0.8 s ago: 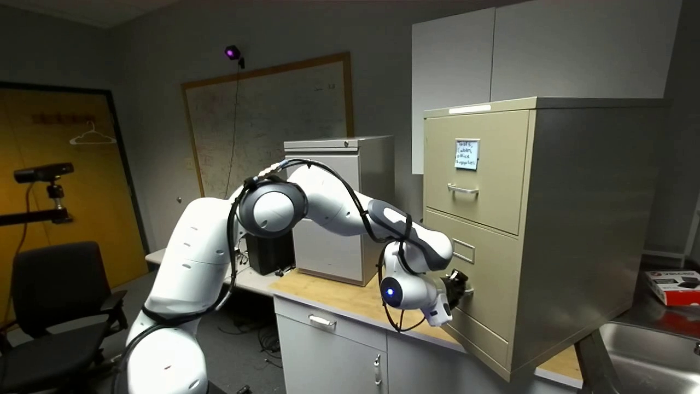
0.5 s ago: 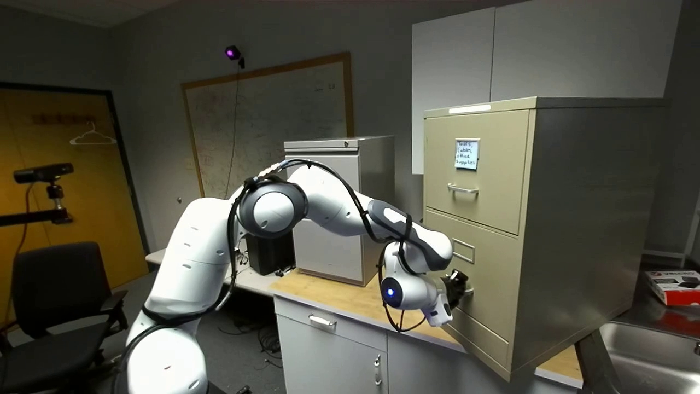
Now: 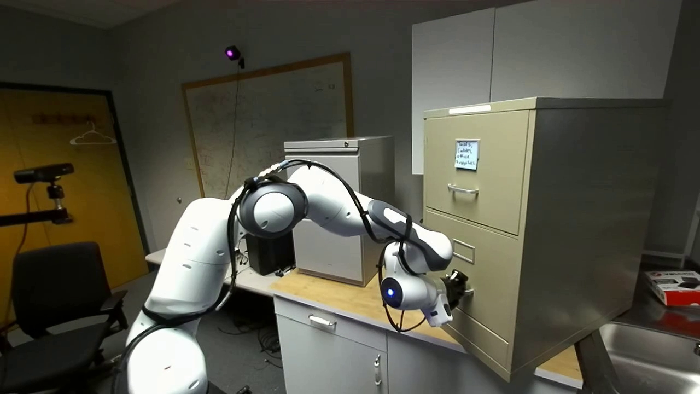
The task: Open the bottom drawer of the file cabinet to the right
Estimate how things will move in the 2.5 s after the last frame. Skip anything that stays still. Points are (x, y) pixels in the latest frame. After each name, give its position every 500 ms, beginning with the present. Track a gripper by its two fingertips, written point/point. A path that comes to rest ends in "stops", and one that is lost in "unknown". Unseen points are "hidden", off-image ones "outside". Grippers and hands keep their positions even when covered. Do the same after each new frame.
beige file cabinet drawer: (477, 278) (469, 281) (460, 283) (448, 290) (432, 298) (417, 307)
gripper: (465, 291)/(466, 289) (458, 292)/(459, 290) (439, 297)/(440, 294) (400, 303)/(401, 301) (352, 319)/(353, 317) (316, 345)/(324, 330)

